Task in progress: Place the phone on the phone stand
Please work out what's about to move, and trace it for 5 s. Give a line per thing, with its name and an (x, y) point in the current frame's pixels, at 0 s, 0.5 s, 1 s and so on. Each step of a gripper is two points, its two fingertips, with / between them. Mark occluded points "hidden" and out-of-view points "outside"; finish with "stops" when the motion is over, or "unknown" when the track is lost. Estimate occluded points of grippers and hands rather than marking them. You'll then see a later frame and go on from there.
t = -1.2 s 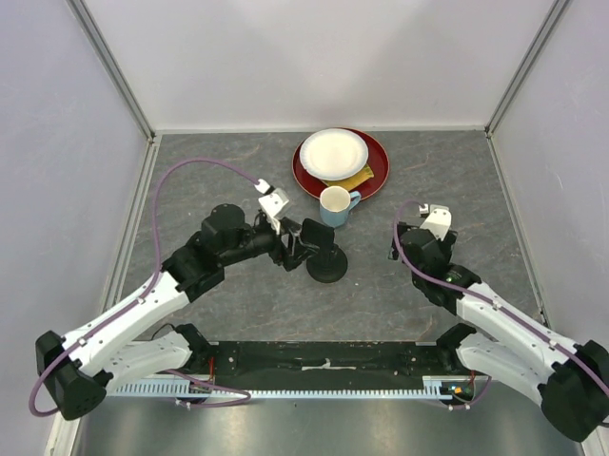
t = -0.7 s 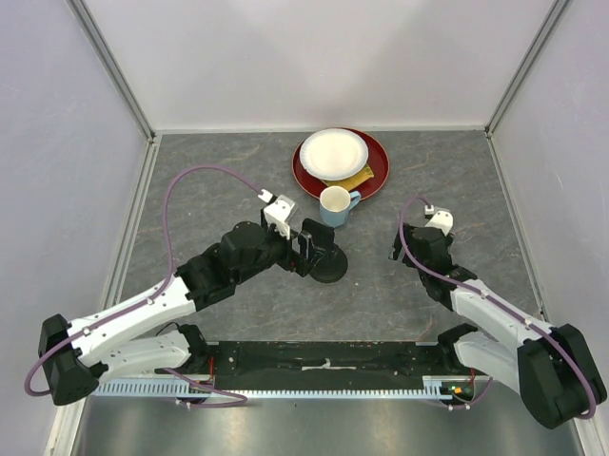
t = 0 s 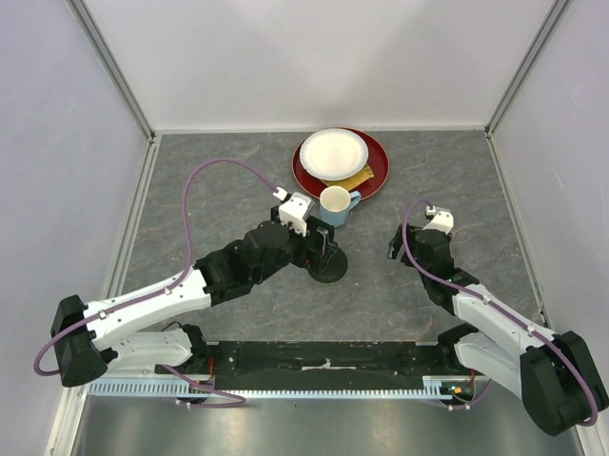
black phone stand: (324, 251) (324, 251) (324, 251) (324, 251) (324, 251) (324, 251) (323, 250) (278, 242) (217, 242) (172, 255) (141, 268)
robot's left gripper: (306, 231)/(334, 245) (295, 227)/(324, 244) (306, 226)/(335, 242) (299, 225)/(329, 240) (306, 224)/(336, 240) (309, 225)/(334, 238) (308, 225)/(334, 238) (265, 217)/(293, 224) (177, 220)/(208, 212) (135, 240)/(159, 218) (103, 271)/(116, 242)

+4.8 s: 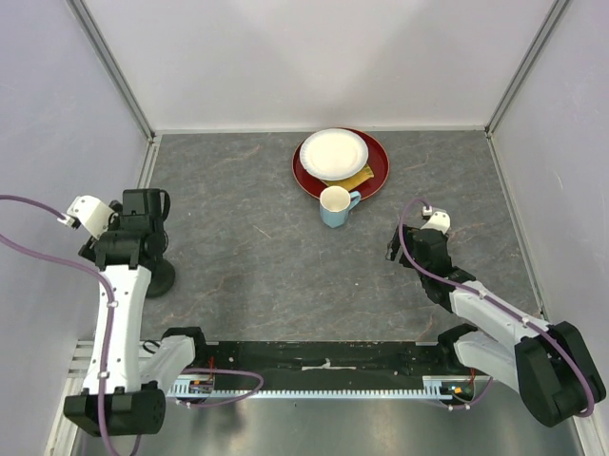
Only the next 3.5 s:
black phone stand: (146, 265) (131, 274) (128, 278) stops
robot's left gripper: (111, 262)/(127, 234) (95, 275)/(106, 245) (96, 280)/(107, 250) (96, 278)/(107, 249) (93, 276)/(105, 243) (86, 256)/(97, 219) (158, 189)/(178, 174) (248, 220)/(269, 223)

